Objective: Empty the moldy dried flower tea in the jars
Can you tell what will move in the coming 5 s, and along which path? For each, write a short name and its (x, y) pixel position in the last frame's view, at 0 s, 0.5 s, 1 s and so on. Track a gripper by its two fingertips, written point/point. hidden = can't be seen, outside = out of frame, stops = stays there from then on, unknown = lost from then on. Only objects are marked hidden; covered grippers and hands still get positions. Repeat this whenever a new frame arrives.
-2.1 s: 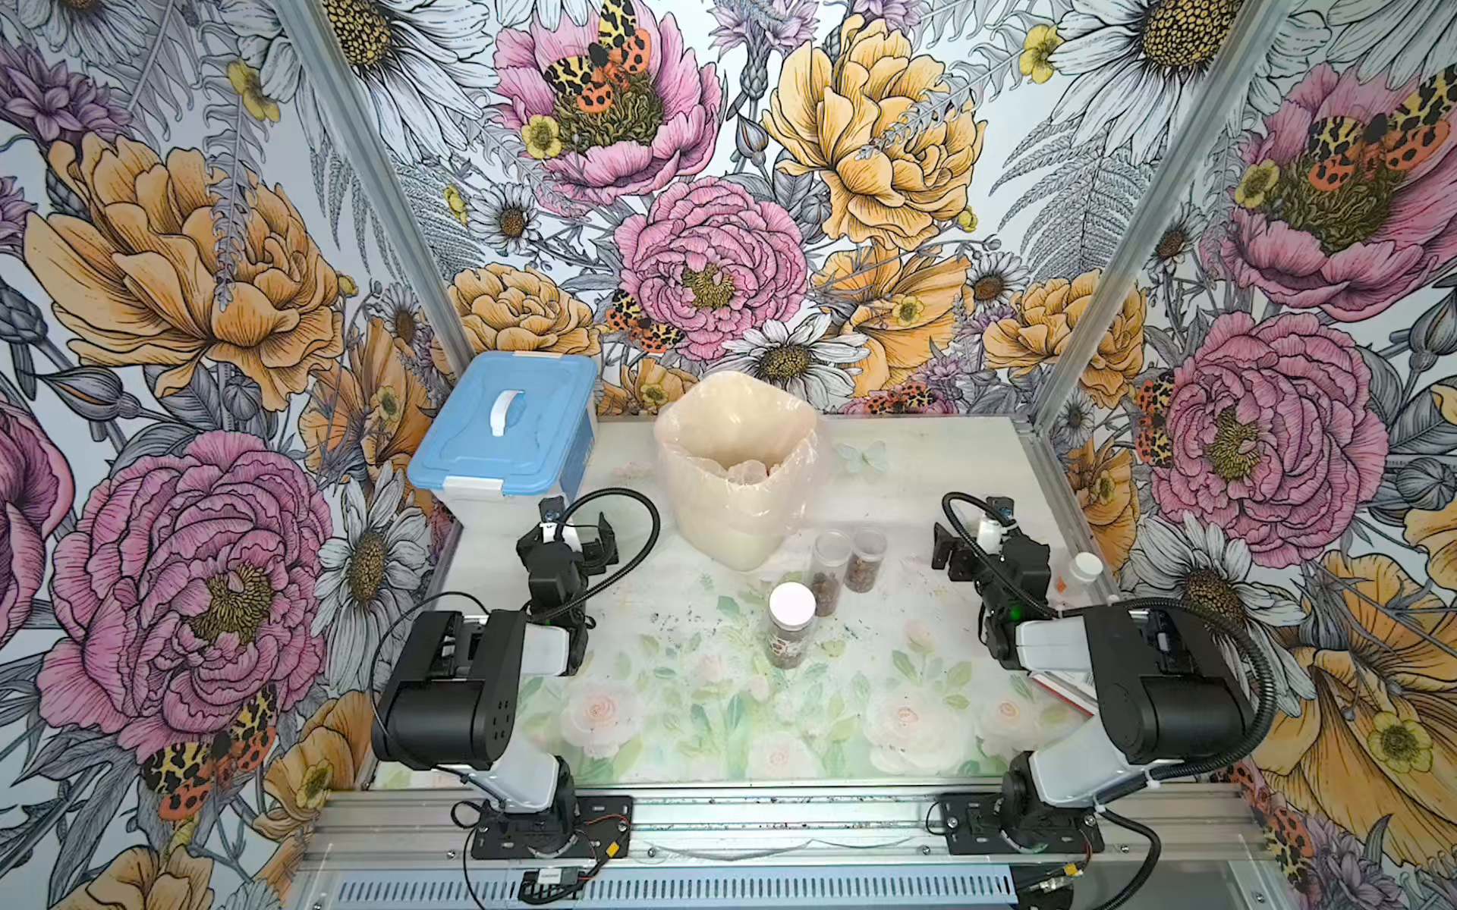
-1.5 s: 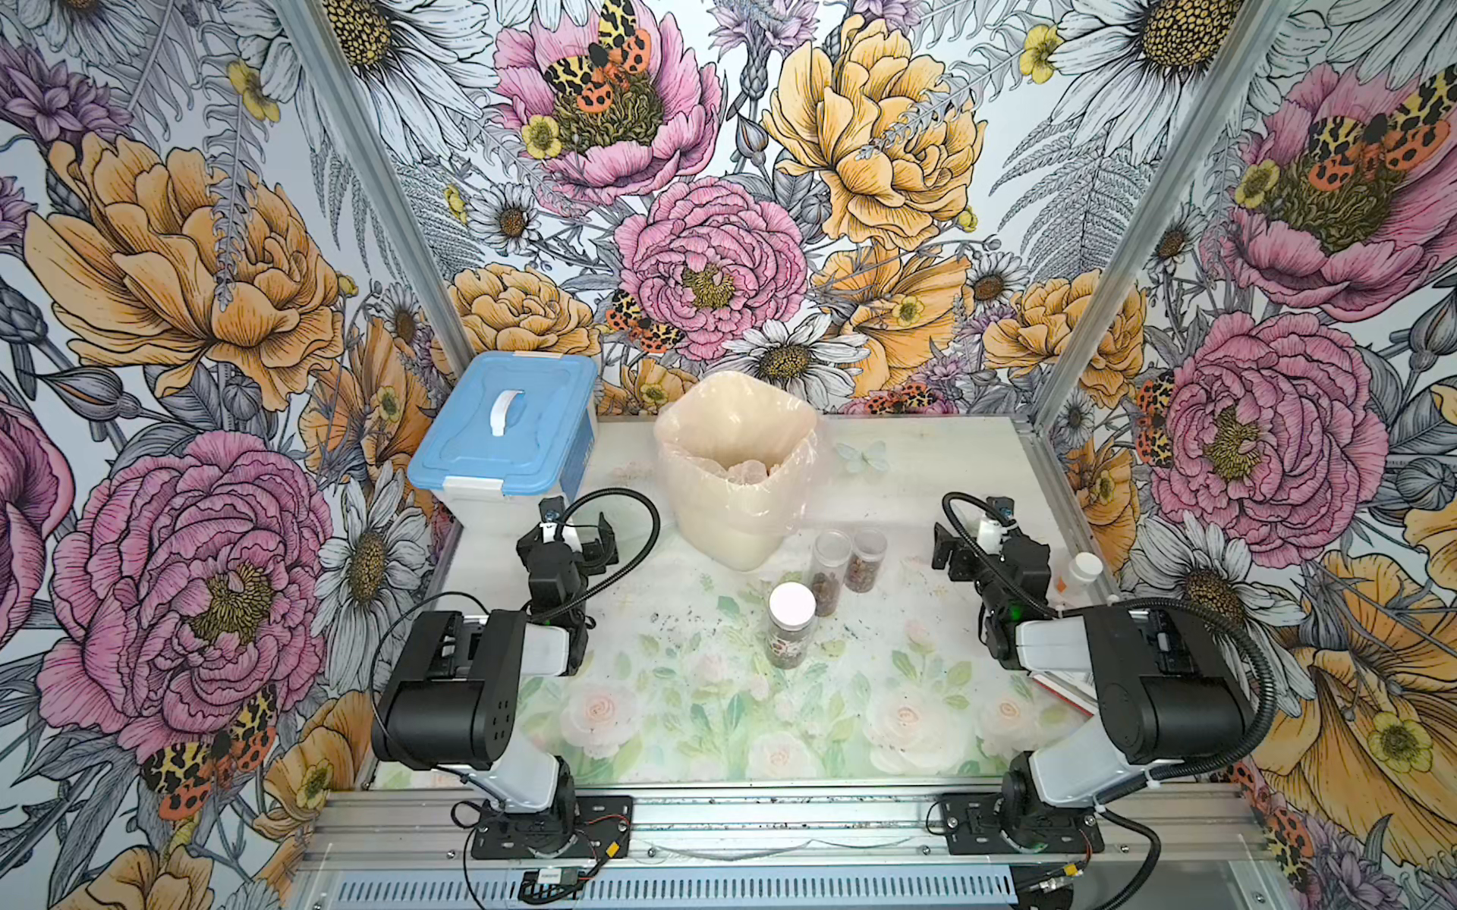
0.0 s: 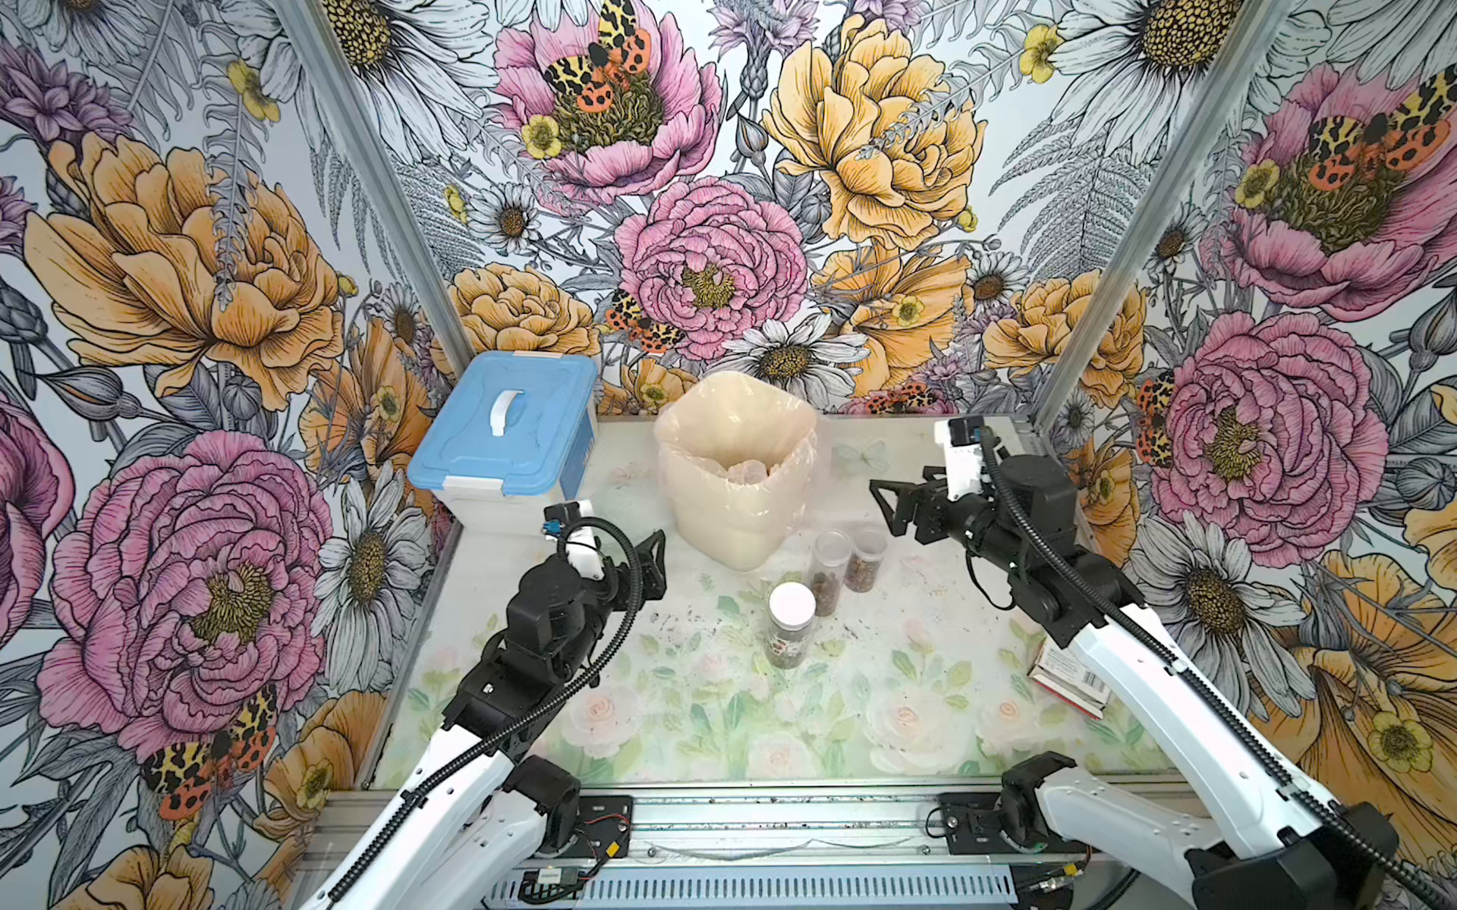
clear jar of dried flower tea: (788, 630) (788, 630) (788, 630) (788, 630) (788, 630) (788, 630) (785, 623) (788, 609) (797, 591) (792, 598) (788, 601)
white jar lid: (790, 603) (790, 603) (790, 603) hidden hidden hidden hidden hidden (817, 571) stops
robot's left gripper: (602, 541)/(664, 537) (653, 574)/(709, 577) (652, 579)/(705, 579) (656, 578)/(707, 577) (656, 579)/(708, 577) (656, 579)/(707, 577) (659, 578)/(710, 578) (682, 552)/(731, 567) (751, 578)/(793, 629) (763, 586)/(802, 643) (762, 582)/(801, 638)
robot's right gripper: (869, 486)/(919, 474) (791, 569)/(836, 536) (778, 631)/(819, 592) (777, 625)/(813, 593) (777, 619)/(812, 589) (778, 615)/(809, 589) (775, 611)/(806, 586) (784, 587)/(815, 566) (798, 570)/(829, 553) (801, 577)/(831, 561) (797, 582)/(825, 566)

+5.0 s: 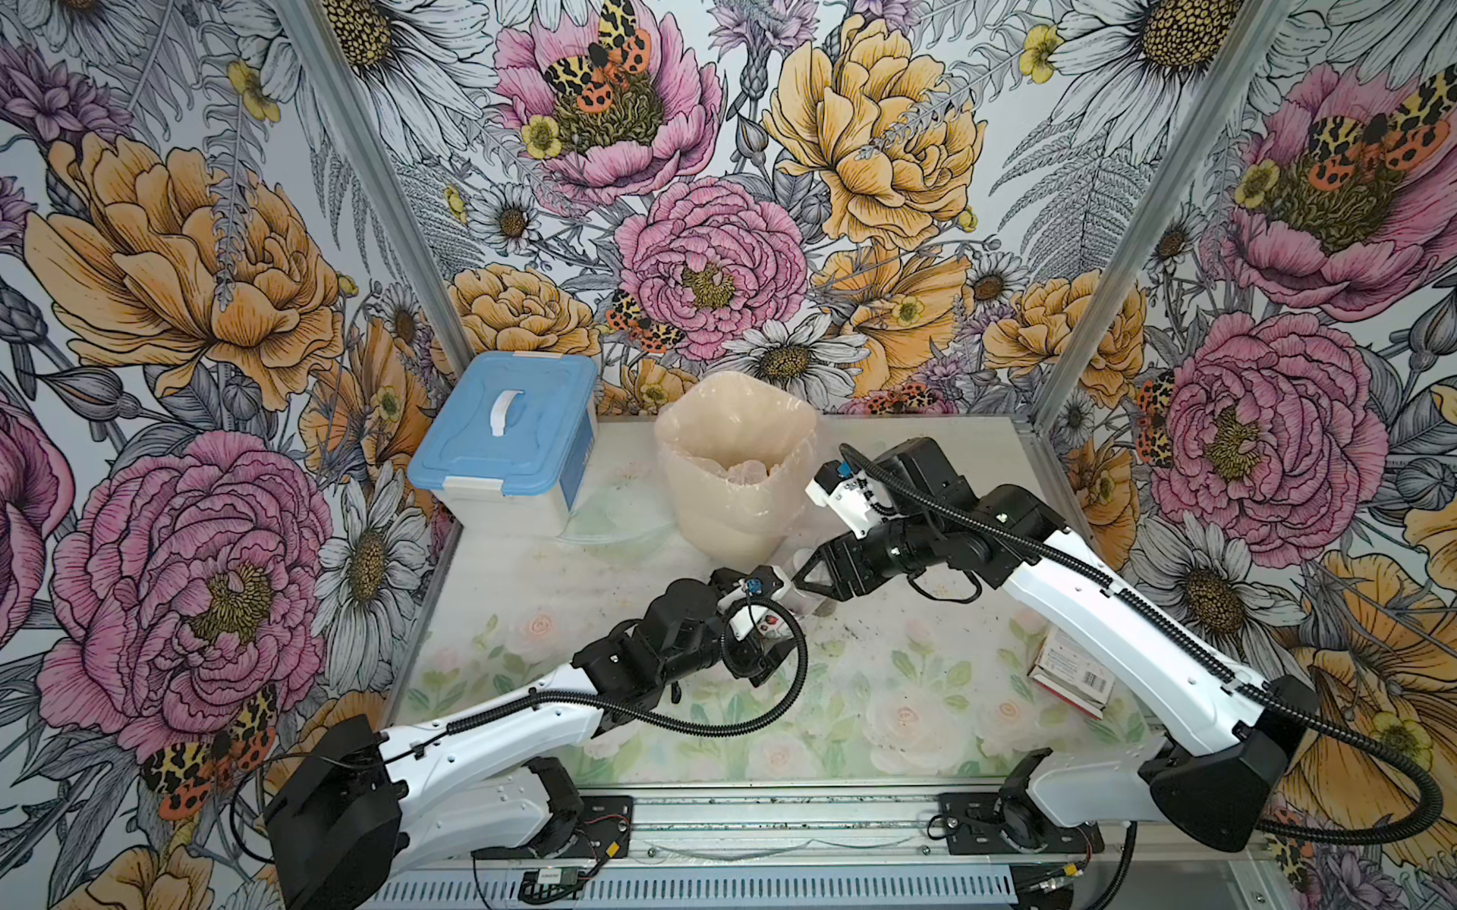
robot's left gripper: (762, 582)/(801, 638) (768, 592)/(796, 631) (771, 605)/(790, 638) (775, 619)/(788, 652) (767, 608)/(783, 642) (756, 593)/(774, 626) (751, 591)/(770, 625) (753, 600)/(770, 634) (758, 609)/(771, 644) (751, 609)/(767, 642) (752, 593)/(770, 629)
robot's right gripper: (797, 582)/(825, 566) (797, 581)/(825, 566) (795, 590)/(818, 570) (804, 613)/(814, 576) (803, 612)/(814, 568) (781, 575)/(820, 550) (779, 573)/(809, 566) (781, 586)/(803, 570) (793, 603)/(799, 565) (804, 602)/(806, 579) (788, 578)/(818, 544)

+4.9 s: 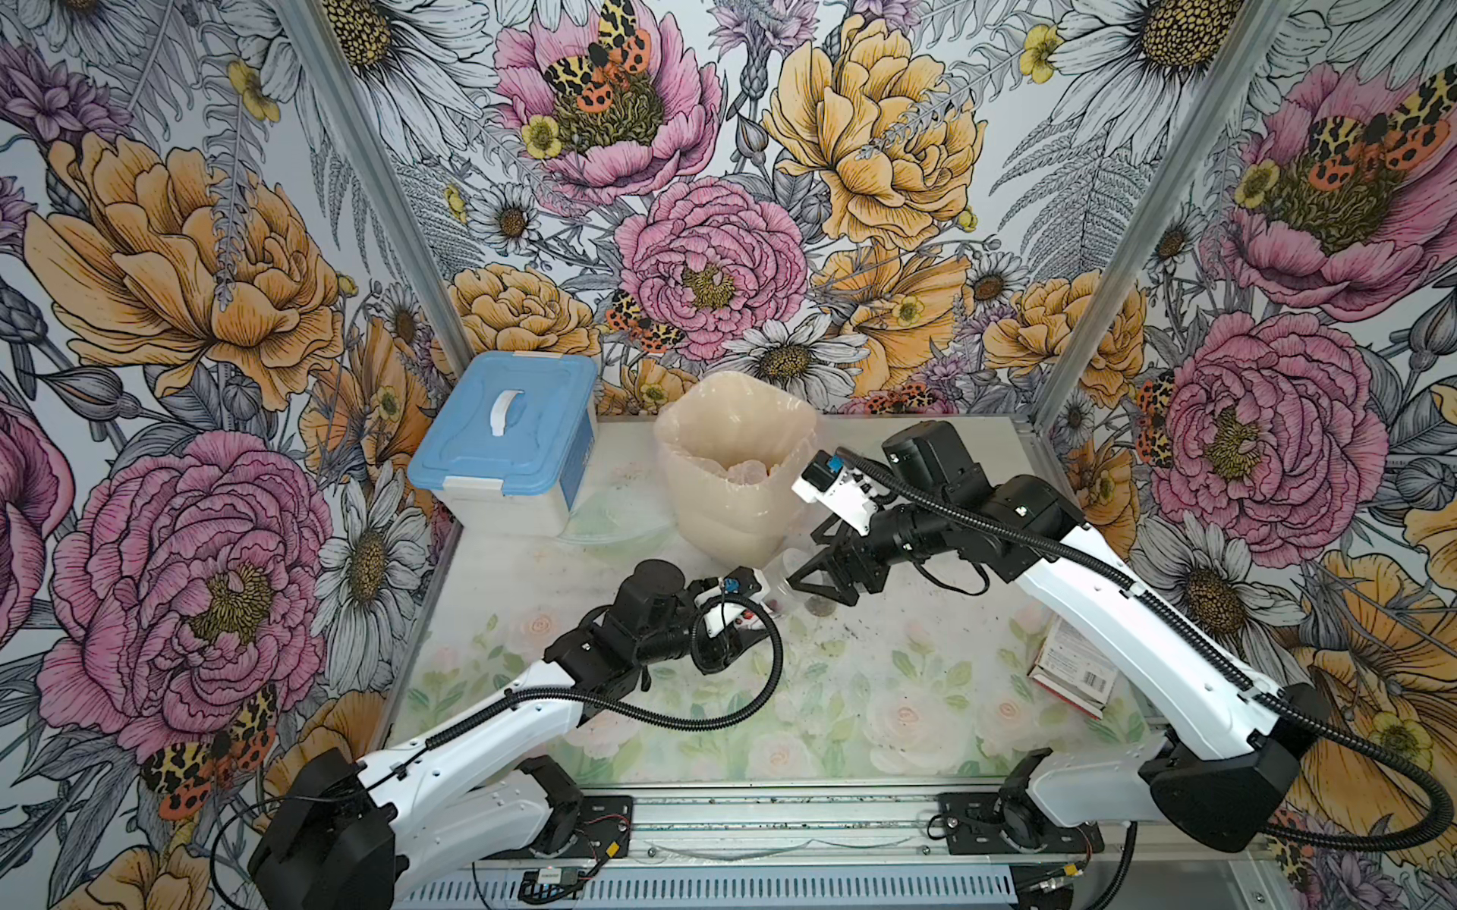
white jar lid: (795, 573) (795, 572) (798, 576) (799, 582) (799, 583) (799, 580) (799, 576) (799, 576) (803, 576) (830, 568) (865, 546)
robot's right gripper: (792, 582)/(815, 540) (784, 579)/(816, 560) (785, 584)/(809, 569) (798, 610)/(806, 572) (802, 616)/(803, 572) (796, 591)/(816, 549) (783, 576)/(817, 557) (781, 580)/(808, 569) (786, 584)/(809, 567) (812, 580)/(833, 551) (856, 541)/(889, 526)

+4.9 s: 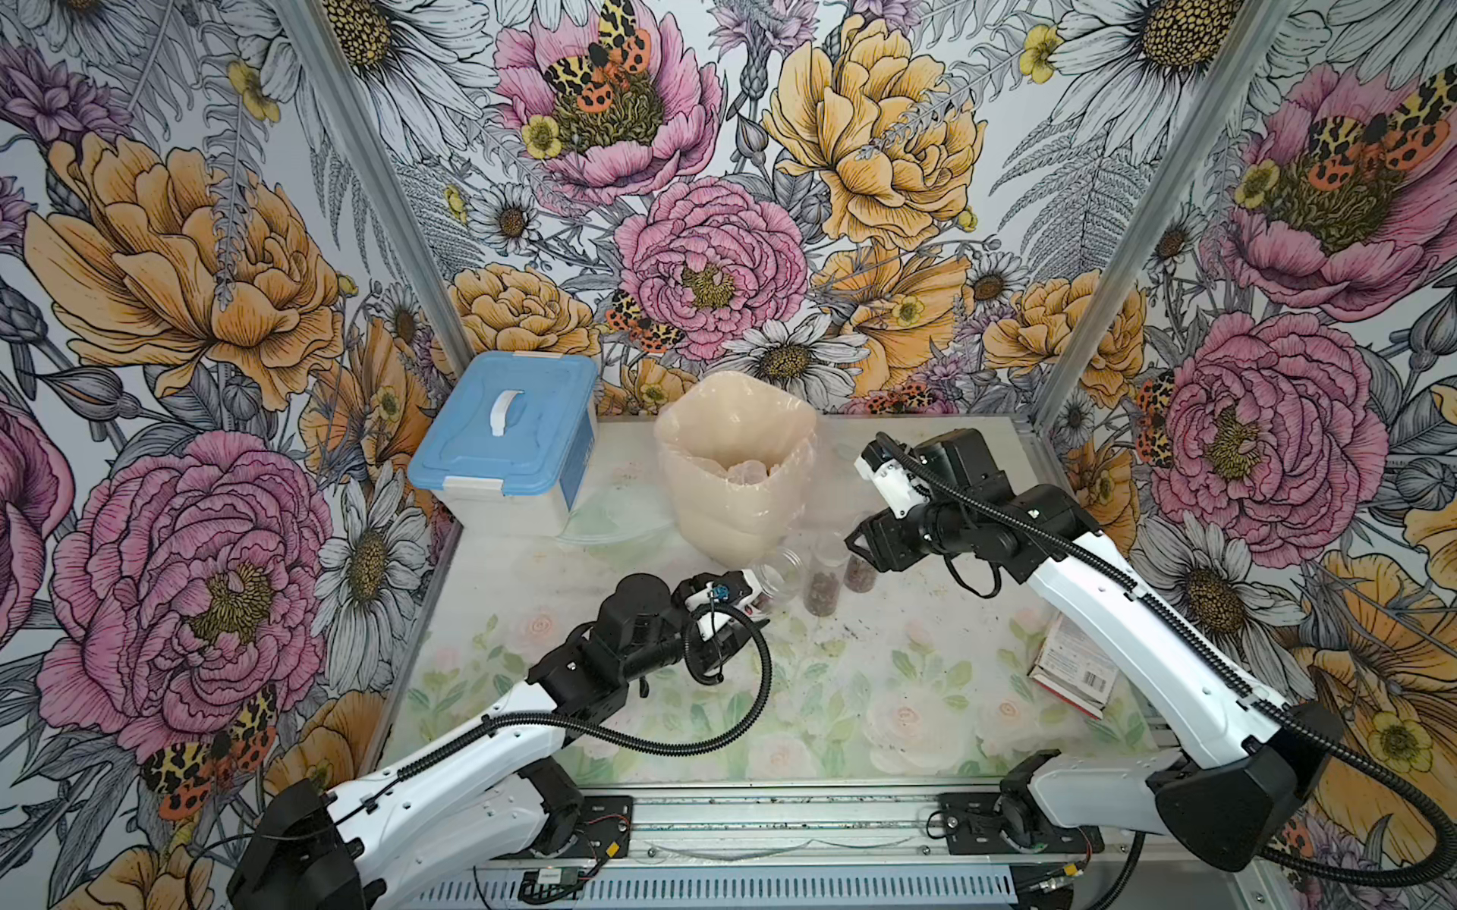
clear jar of dried flower tea: (763, 587) (755, 586) (754, 585) (753, 585) (751, 585) (751, 583) (747, 575) (747, 564) (758, 533) (766, 520) (771, 524)
white jar lid: (865, 546) hidden (915, 522) (905, 529) (900, 532) (895, 532) (895, 532) (895, 532) hidden hidden hidden
robot's left gripper: (745, 583)/(766, 621) (741, 579)/(764, 616) (741, 577)/(764, 614) (741, 577)/(764, 614) (738, 579)/(762, 617) (737, 579)/(761, 616) (738, 570)/(763, 606) (745, 553)/(774, 587) (763, 532)/(790, 565) (770, 524)/(797, 557) (774, 526)/(801, 558)
robot's right gripper: (850, 543)/(882, 525) (906, 528)/(943, 526) (899, 518)/(934, 519) (886, 520)/(919, 522) (882, 526)/(914, 529) (873, 523)/(919, 528) (899, 441)/(952, 446) (868, 481)/(906, 463) (805, 536)/(816, 489) (762, 562)/(771, 509) (746, 551)/(758, 509)

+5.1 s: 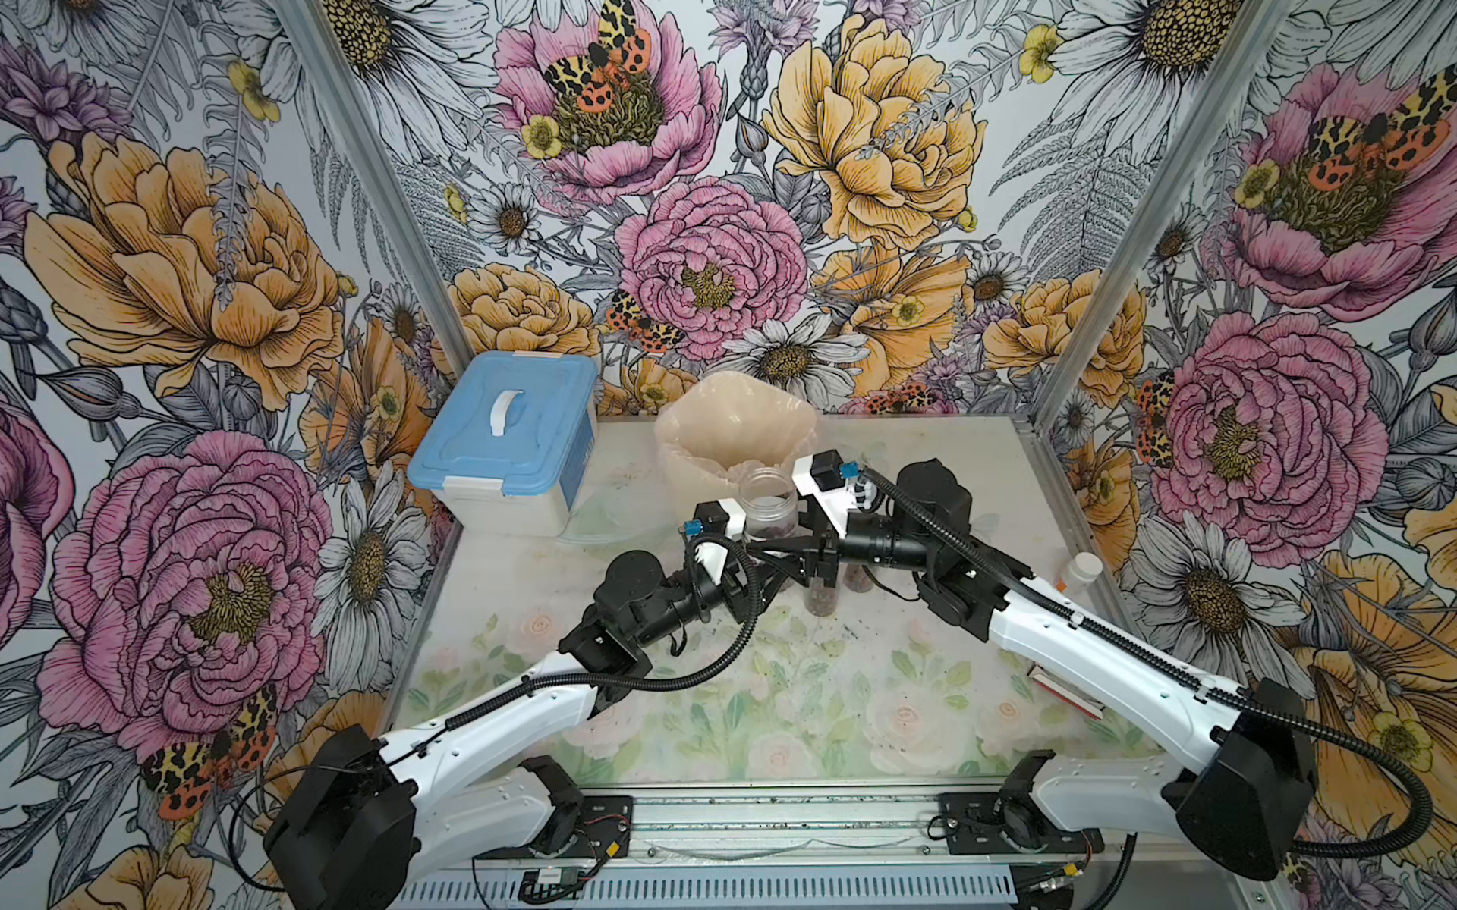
clear jar of dried flower tea: (772, 526) (795, 486) (817, 446) (837, 414) (844, 413) (850, 412) (855, 413) (847, 415) (838, 414) (828, 414) (823, 413)
robot's left gripper: (773, 525)/(800, 557) (767, 517)/(802, 555) (730, 498)/(778, 542) (656, 496)/(714, 526) (655, 507)/(712, 533) (647, 511)/(704, 535) (644, 515)/(701, 538) (637, 522)/(694, 544) (630, 527)/(686, 546) (621, 529)/(677, 545) (617, 530)/(673, 544)
robot's right gripper: (746, 548)/(757, 510) (743, 536)/(756, 503) (771, 497)/(794, 467) (802, 419)/(834, 395) (817, 419)/(845, 392) (825, 422)/(839, 389) (826, 425)/(831, 390) (820, 432)/(813, 400) (817, 411)/(807, 379) (810, 416)/(798, 385) (806, 415)/(793, 385)

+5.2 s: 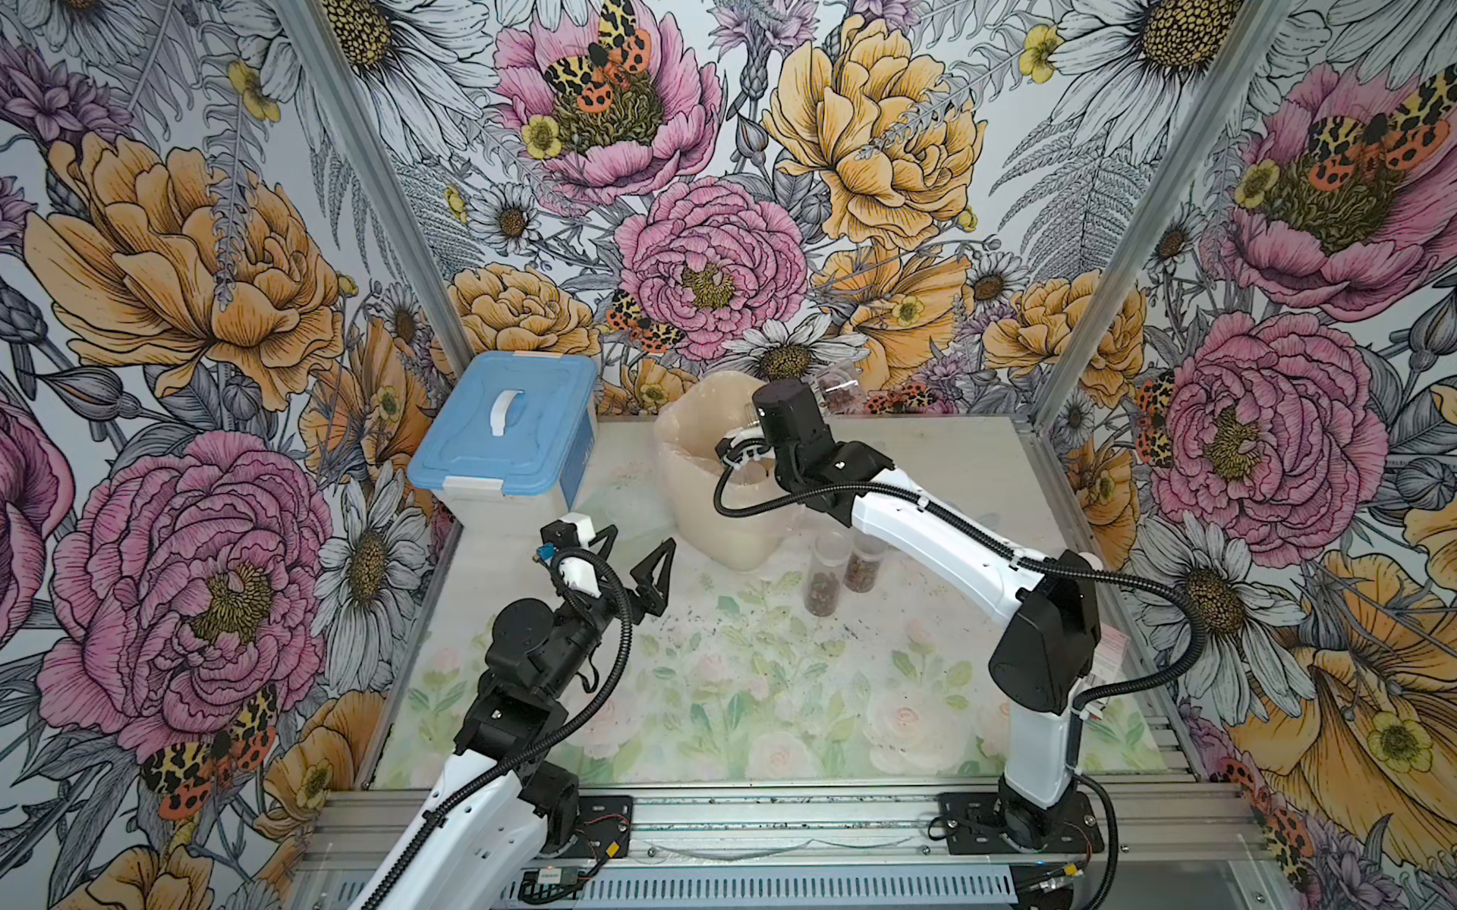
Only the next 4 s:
clear jar of dried flower tea: (822, 412) (820, 405) (831, 398) (822, 402) (815, 420) (809, 459) (805, 470) stops
robot's left gripper: (616, 528)/(672, 542) (617, 528)/(671, 540) (621, 521)/(675, 530) (644, 477)/(694, 477) (712, 443)/(752, 444) (746, 451)/(777, 449) (772, 463)/(788, 462) stops
robot's right gripper: (804, 415)/(792, 384) (794, 416)/(788, 384) (801, 411)/(805, 378) (804, 409)/(825, 376) (795, 461)/(817, 429) (793, 490)/(811, 457) (790, 500)/(807, 466) (792, 506)/(807, 471) (792, 504)/(813, 459)

